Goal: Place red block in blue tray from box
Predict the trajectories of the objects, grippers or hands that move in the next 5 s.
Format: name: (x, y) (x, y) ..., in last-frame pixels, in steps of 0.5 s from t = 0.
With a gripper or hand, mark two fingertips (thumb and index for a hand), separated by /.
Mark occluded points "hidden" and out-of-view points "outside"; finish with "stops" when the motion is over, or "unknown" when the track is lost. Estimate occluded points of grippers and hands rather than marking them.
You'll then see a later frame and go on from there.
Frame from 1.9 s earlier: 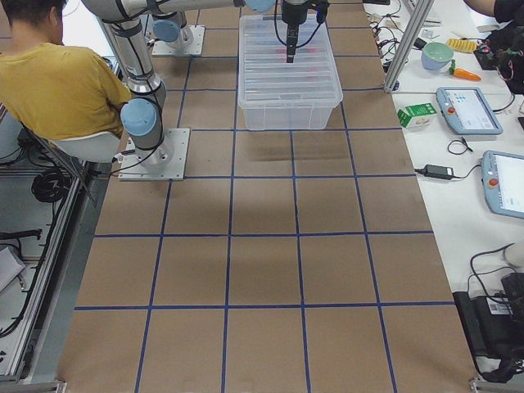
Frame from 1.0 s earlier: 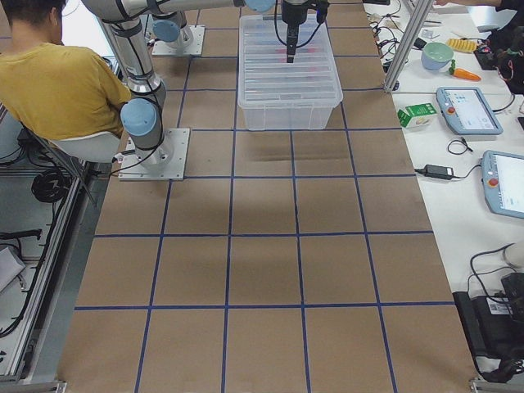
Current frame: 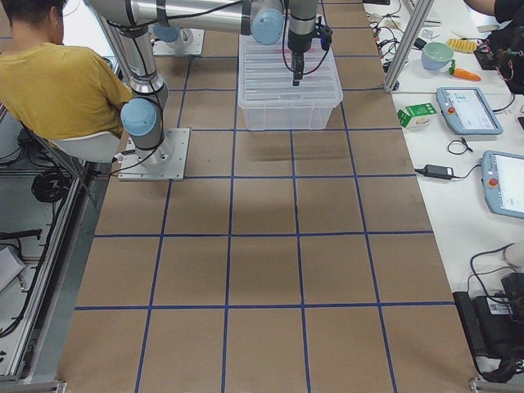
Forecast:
clear plastic box lid: (289, 58) (289, 59) (289, 61) (289, 63) (289, 66) (290, 72) (291, 77) (291, 82) (291, 87) stops
robot's left gripper: outside outside outside outside outside outside outside (289, 0)/(291, 11) (284, 17)/(286, 29) (286, 20)/(286, 31) (287, 27)/(288, 38)
robot's right gripper: (295, 68)/(296, 85) (293, 94)/(295, 111) (297, 100)/(299, 116) (299, 105)/(300, 122) (300, 115)/(301, 133) (301, 123)/(301, 142) (302, 128)/(301, 147) (301, 137)/(300, 156) stops

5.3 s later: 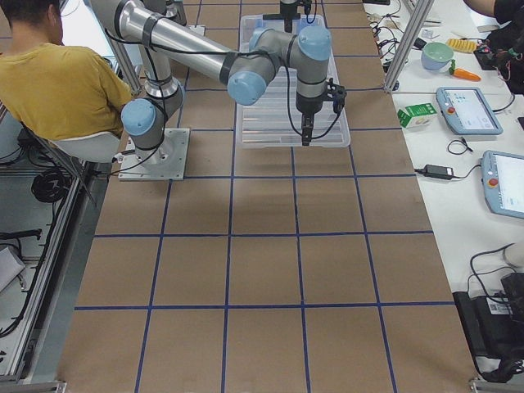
robot's left gripper: (289, 32)/(289, 43) (289, 40)/(290, 51) (289, 44)/(289, 54) (289, 48)/(289, 58) (288, 51)/(289, 61) stops
robot's right gripper: (307, 125)/(306, 145) (302, 84)/(300, 106) (296, 64)/(293, 83) (300, 40)/(298, 55) stops

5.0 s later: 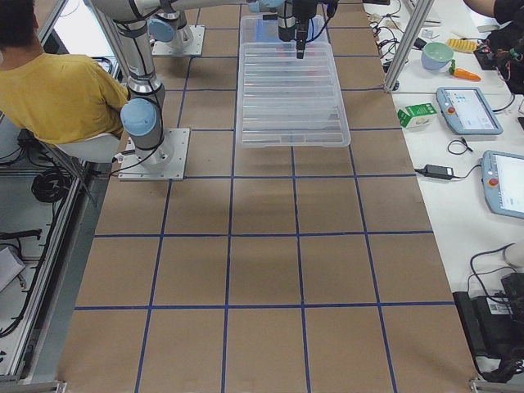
human hand: outside outside outside outside outside outside outside (20, 30)/(16, 20) (21, 33)/(17, 24) (23, 37)/(20, 30) (26, 41)/(22, 35)
robot's left gripper: (288, 55)/(290, 64) (289, 55)/(290, 64) (288, 55)/(290, 64) (287, 56)/(288, 65) (288, 57)/(288, 65) (288, 57)/(289, 60) (288, 31)/(288, 35) (289, 2)/(291, 5) (289, 0)/(290, 3) (285, 18)/(286, 21) (286, 11)/(288, 18)
robot's right gripper: (302, 42)/(300, 58) (302, 42)/(300, 58) (302, 42)/(300, 58) (302, 42)/(300, 58) (303, 42)/(301, 57) (303, 42)/(301, 57) (303, 42)/(301, 57) (303, 43)/(301, 58) (309, 61)/(309, 78) (307, 103)/(310, 124) (299, 139)/(302, 162)

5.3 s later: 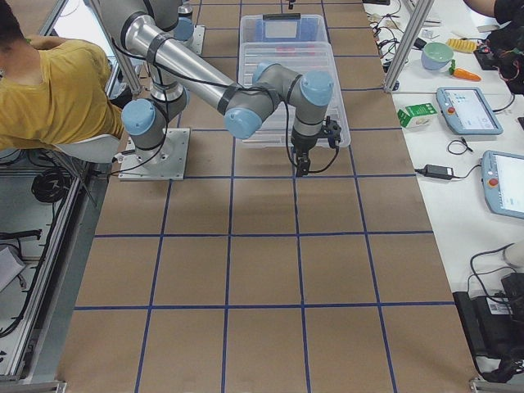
clear plastic box lid: (291, 91) (291, 91) (291, 86) (291, 80) (291, 75) (290, 69) (290, 63) (289, 58) stops
human hand: (27, 43)/(24, 38) outside outside outside (23, 19)/(17, 16) (17, 24)/(12, 20) (12, 29)/(6, 25) (6, 33)/(1, 29) (5, 34)/(0, 29) outside outside
robot's left gripper: (288, 0)/(291, 8) outside outside outside outside stops
robot's right gripper: (297, 154)/(299, 176) (295, 156)/(298, 178) (297, 147)/(299, 169) (298, 139)/(300, 159) (300, 129)/(301, 149) (301, 119)/(302, 138) (301, 111)/(302, 130) (302, 108)/(302, 126) (303, 108)/(303, 126) (310, 98)/(311, 117) (299, 72)/(299, 91)

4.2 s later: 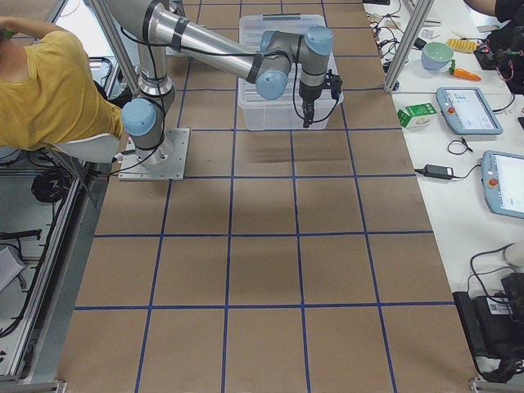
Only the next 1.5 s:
robot's right gripper: (305, 108)/(306, 126) (308, 90)/(309, 108) (296, 67)/(296, 85) (292, 51)/(290, 68)

